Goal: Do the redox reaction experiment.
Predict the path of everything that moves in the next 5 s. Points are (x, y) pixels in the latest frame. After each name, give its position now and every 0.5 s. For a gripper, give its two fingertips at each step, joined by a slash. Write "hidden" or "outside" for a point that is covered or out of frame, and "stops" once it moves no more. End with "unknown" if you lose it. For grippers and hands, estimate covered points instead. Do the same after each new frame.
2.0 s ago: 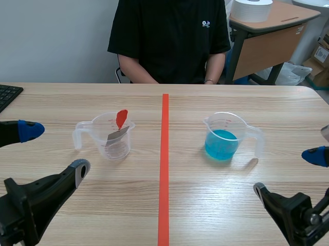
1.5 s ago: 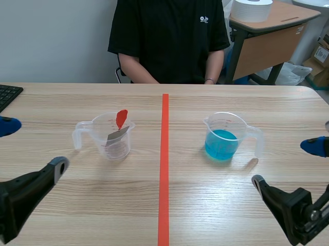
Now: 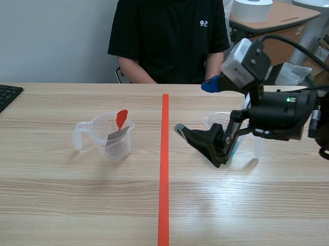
metal plate with red clip: (117, 137) (117, 137) (117, 137) (117, 137) (117, 132) (119, 114) (133, 89) (164, 61) (218, 47) (246, 56) (245, 66)
robot's right gripper: (179, 129)/(202, 91) (132, 139)/(151, 99) (108, 140)/(124, 101) (113, 127)/(120, 110) (115, 114)/(115, 113) (122, 87)/(123, 86) (116, 49)/(117, 48) (144, 0)/outside outside (256, 4)/(257, 3) (259, 12)/(260, 11)

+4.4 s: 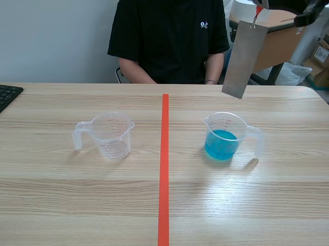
metal plate with red clip: (246, 54) (244, 67) (247, 64) (247, 65) (246, 66) (247, 68) stops
robot's left gripper: outside outside outside outside (30, 147)/(30, 147) (127, 104)/(127, 104) (179, 107)/(179, 107) (207, 100)/(207, 100) (214, 92)/(214, 92) (211, 97)/(211, 97) (211, 97)/(211, 97)
robot's right gripper: outside (257, 13)/(258, 12) (259, 12)/(260, 11) (260, 12)/(260, 11) (258, 15)/(259, 14) (257, 20)/(258, 19) stops

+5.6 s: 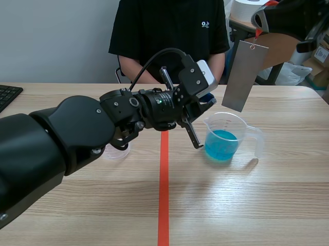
metal plate with red clip: (246, 69) (246, 69) (246, 71) (245, 82) (237, 94) (230, 109) (230, 119) (231, 122) (233, 124) stops
robot's left gripper: (211, 97)/(211, 97) (165, 107)/(165, 107) (58, 140)/(58, 140) outside outside outside outside stops
robot's right gripper: (257, 19)/(258, 18) (256, 19)/(257, 18) (257, 18)/(257, 17) (256, 34)/(257, 33) (246, 52)/(247, 51) (235, 78)/(236, 77) (236, 89)/(237, 89) (244, 97)/(244, 96) stops

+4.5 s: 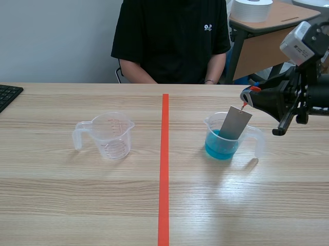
metal plate with red clip: (234, 125) (234, 125) (244, 113) (244, 102) (242, 96) (249, 83) (248, 71) (253, 63) stops
robot's left gripper: outside outside outside outside outside outside outside outside outside (25, 174)/(25, 174) (108, 108)/(108, 108)
robot's right gripper: (244, 97)/(245, 96) (244, 97)/(245, 96) (257, 83)/(258, 82) (255, 68)/(256, 67) (249, 64)/(250, 63) (260, 43)/(260, 42) (260, 24)/(261, 23) (275, 8)/(276, 7) stops

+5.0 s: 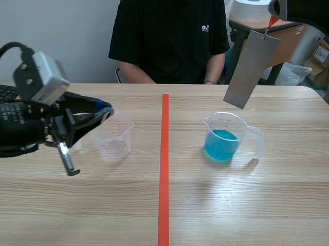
metal plate with red clip: (253, 63) (253, 63) (253, 63) (253, 63) (253, 63) (253, 63) (253, 63) (252, 64) (246, 71) (242, 80) (241, 92)
robot's left gripper: (108, 108)/(108, 108) (177, 98)/(177, 98) (190, 90)/(190, 90) (213, 88)/(213, 88) (215, 90)/(215, 90) (215, 90)/(215, 90) (215, 90)/(215, 90) (189, 99)/(189, 99) (98, 115)/(98, 115) (3, 225)/(3, 225) outside
robot's right gripper: (275, 6)/(276, 6) (275, 6)/(276, 6) (275, 6)/(276, 6) (275, 6)/(276, 6) (275, 6)/(276, 6) (275, 6)/(276, 6) (275, 6)/(276, 6) (275, 7)/(276, 6) (271, 11)/(272, 10) (259, 33)/(260, 32) (254, 51)/(255, 50)

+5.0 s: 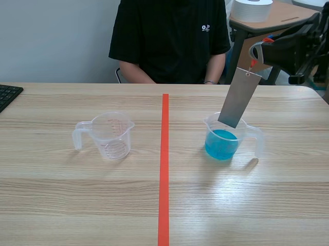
metal plate with red clip: (241, 92) (234, 113) (231, 120) (231, 120) (231, 120) (231, 120) (234, 111) (237, 101) (242, 84) (247, 70) (246, 68)
robot's left gripper: outside outside outside outside outside outside outside outside outside outside (20, 200)/(20, 200)
robot's right gripper: (254, 51)/(255, 50) (246, 80)/(246, 79) (241, 90)/(241, 90) (241, 90)/(241, 89) (241, 90)/(241, 89) (241, 90)/(241, 90) (240, 90)/(240, 90) (249, 65)/(250, 65) (256, 39)/(257, 38) (264, 11)/(265, 11) (262, 12)/(263, 11)

